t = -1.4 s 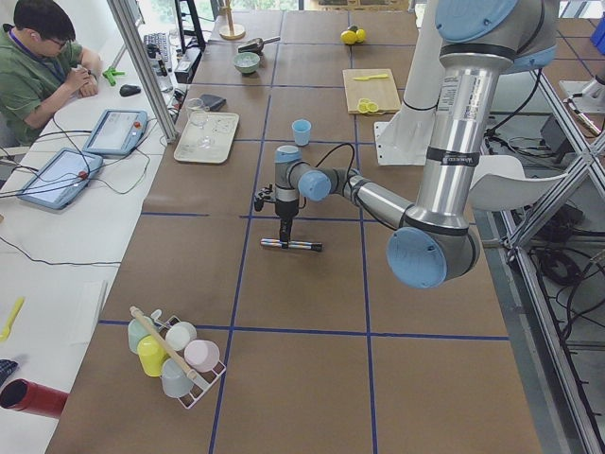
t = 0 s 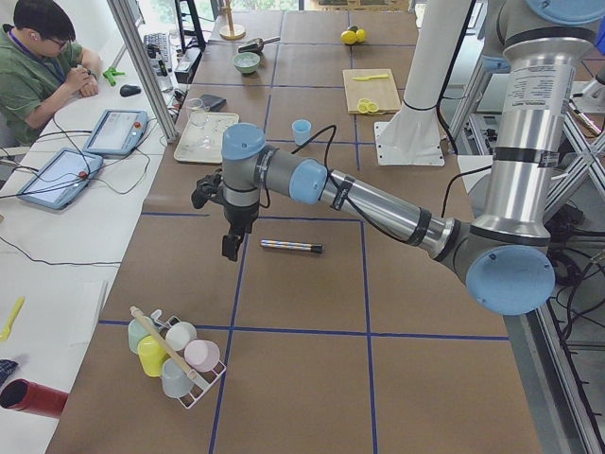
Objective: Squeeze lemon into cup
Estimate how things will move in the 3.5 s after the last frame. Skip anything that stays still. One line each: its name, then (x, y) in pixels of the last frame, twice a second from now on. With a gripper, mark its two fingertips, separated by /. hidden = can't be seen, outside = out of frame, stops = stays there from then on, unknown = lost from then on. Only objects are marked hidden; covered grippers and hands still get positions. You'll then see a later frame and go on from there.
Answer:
robot's left gripper: (234, 261)/(248, 235) (249, 345)/(264, 310) (262, 355)/(271, 318) (262, 352)/(270, 315) (262, 350)/(270, 314) (261, 350)/(269, 313) stops

